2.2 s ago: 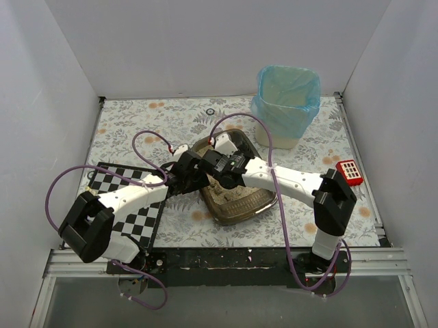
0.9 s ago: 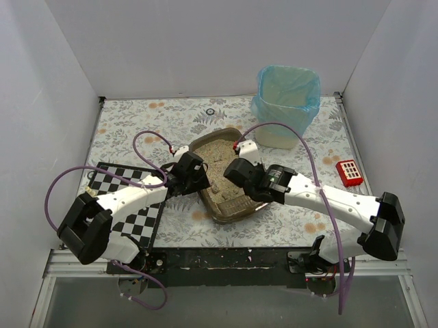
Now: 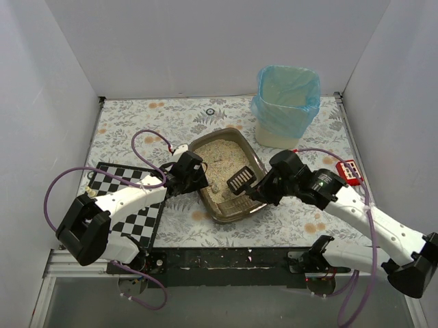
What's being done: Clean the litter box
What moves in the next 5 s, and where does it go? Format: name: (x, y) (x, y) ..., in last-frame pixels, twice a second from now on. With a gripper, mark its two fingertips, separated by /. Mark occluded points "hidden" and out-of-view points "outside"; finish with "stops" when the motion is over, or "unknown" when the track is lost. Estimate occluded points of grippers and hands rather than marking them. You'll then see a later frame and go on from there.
brown litter box: (231, 176) (231, 176) (232, 171) (233, 168) (232, 166) (231, 165) (229, 166) (225, 175) (223, 183) stops
black slotted scoop: (247, 184) (242, 183) (233, 170) (226, 159) (229, 155) (234, 149) (236, 155) (231, 177) (239, 179) (236, 177) (236, 173)
litter clumps: (225, 193) (225, 193) (221, 172) (218, 153) (222, 147) (226, 141) (229, 146) (221, 169) (228, 171) (224, 168) (225, 164)
litter clumps: (215, 188) (215, 188) (216, 185) (217, 183) (217, 182) (218, 181) (217, 181) (212, 190) (210, 199) stops
robot's left gripper: (194, 186)/(205, 182) (197, 182)/(206, 180) (196, 182)/(205, 179) (196, 177)/(204, 175) (197, 175)/(204, 173) (197, 175)/(204, 172) (197, 175)/(204, 172) (191, 188)/(197, 185) (183, 207)/(203, 200) (179, 204)/(201, 194) (177, 202)/(198, 189)
robot's right gripper: (248, 194)/(249, 195) (242, 189)/(243, 190) (232, 175)/(232, 176) (228, 166)/(229, 167) (230, 161)/(230, 162) (238, 161)/(239, 161) (242, 168)/(242, 168) (242, 193)/(242, 193) (251, 196)/(251, 197) (247, 196)/(248, 196) (248, 191)/(248, 191)

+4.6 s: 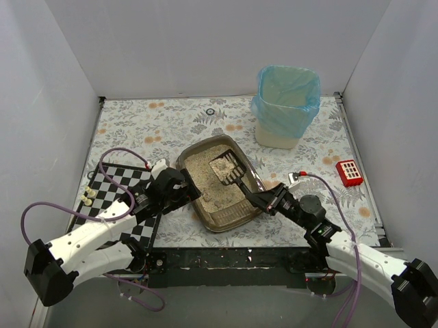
black slotted scoop: (235, 176) (236, 172) (231, 177) (230, 182) (230, 184) (229, 185) (231, 183) (230, 180) (245, 142) (282, 92) (288, 86)
litter clumps: (223, 167) (226, 163) (221, 167) (222, 173) (221, 176) (220, 178) (222, 173) (220, 171) (235, 129) (275, 82) hidden
robot's right gripper: (247, 195)/(247, 195) (248, 191)/(248, 191) (242, 193)/(242, 194) (241, 200)/(241, 200) (238, 201)/(238, 201) (239, 202)/(239, 202) (241, 201)/(241, 201) (238, 200)/(239, 200) (246, 165)/(247, 165) (284, 100)/(284, 101) (291, 103)/(292, 103)

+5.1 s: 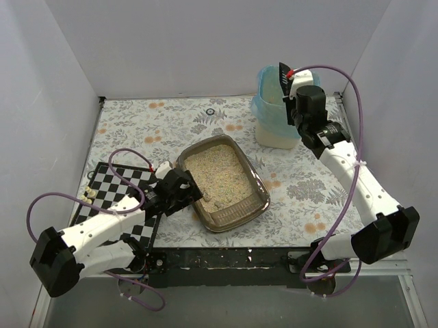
brown litter box: (223, 183) (223, 183) (224, 183) (228, 183) (232, 183) stops
black slotted scoop: (286, 87) (298, 84) (301, 89) (272, 135) (244, 181) (242, 175) (239, 167) (230, 188) (242, 182) (241, 176) (267, 174)
litter clumps: (210, 199) (210, 199) (211, 199) (214, 199) (217, 199) (218, 191) (220, 184) (221, 173) stops
robot's left gripper: (179, 206)/(201, 194) (185, 204)/(207, 192) (189, 199)/(204, 195) (194, 193)/(210, 194) (186, 184)/(210, 181) (176, 186)/(199, 176) (180, 186)/(202, 177) stops
robot's right gripper: (293, 108)/(294, 107) (306, 107)/(307, 107) (316, 105)/(317, 105) (286, 126)/(287, 126) (262, 191)/(263, 190) (243, 198)/(244, 198) (247, 174)/(248, 174) (245, 197)/(245, 196) (257, 186)/(257, 186) (254, 180)/(254, 180) (273, 184)/(274, 184)

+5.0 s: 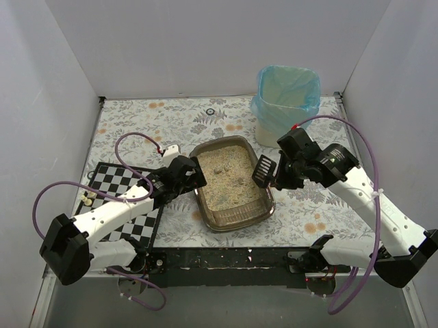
brown litter box: (232, 183) (232, 183) (232, 183) (232, 183) (232, 183) (229, 179) (227, 176) stops
black slotted scoop: (269, 174) (257, 189) (254, 187) (244, 183) (230, 170) (222, 169) (218, 166) (218, 162) (224, 161) (231, 159) (231, 159)
litter clumps: (221, 171) (221, 171) (221, 171) (221, 171) (220, 169) (214, 162) (211, 157) (211, 152) (217, 149) (223, 147) (223, 147)
robot's left gripper: (179, 185)/(202, 178) (180, 185)/(203, 178) (182, 184)/(205, 178) (191, 185)/(203, 183) (193, 186)/(202, 184) (191, 185)/(200, 182) (189, 184)/(212, 179) (189, 178)/(212, 170) (185, 177)/(208, 168) (185, 180)/(207, 171) (185, 183)/(206, 174)
robot's right gripper: (274, 185)/(275, 185) (262, 196)/(263, 197) (259, 189)/(259, 190) (251, 186)/(252, 186) (238, 174)/(239, 174) (224, 174)/(225, 175) (222, 173)/(222, 173) (225, 174)/(225, 175) (232, 177)/(232, 177) (240, 176)/(240, 176) (240, 176)/(240, 176)

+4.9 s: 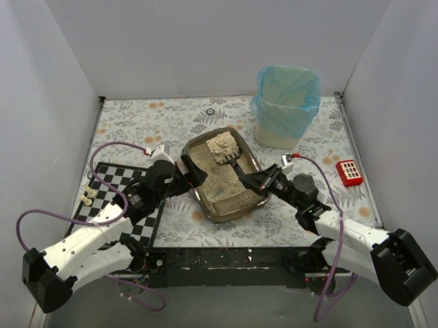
black slotted scoop: (231, 159) (235, 161) (235, 160) (233, 162) (230, 169) (231, 167) (232, 165) (236, 168) (237, 169) (235, 171) (231, 174)
litter clumps: (222, 146) (228, 148) (227, 148) (225, 151) (222, 159) (223, 158) (225, 157) (228, 161) (229, 163) (227, 165) (221, 169)
robot's right gripper: (240, 176)/(240, 177) (244, 179)/(244, 180) (245, 181)/(245, 181) (244, 183)/(244, 183) (239, 190)/(239, 190) (245, 176)/(245, 176) (241, 185)/(241, 186) (243, 188)/(244, 188) (243, 189)/(243, 189) (241, 187)/(241, 188) (239, 190)/(239, 190)

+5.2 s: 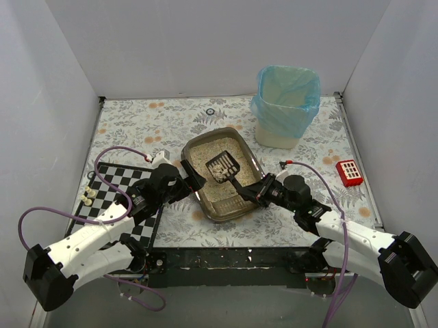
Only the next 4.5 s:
black slotted scoop: (230, 176) (231, 174) (233, 172) (236, 172) (236, 169) (240, 163) (245, 130) (278, 92) (295, 86) (291, 85)
litter clumps: (220, 170) (220, 168) (221, 165) (224, 165) (223, 161) (228, 155) (232, 120) (267, 82) (286, 81) hidden
robot's right gripper: (239, 190)/(239, 190) (240, 189)/(241, 189) (241, 187)/(241, 188) (243, 187)/(244, 188) (242, 187)/(242, 187) (247, 180)/(247, 181) (248, 147)/(248, 148) (277, 106)/(277, 106) (303, 91)/(304, 91) (302, 104)/(304, 104)

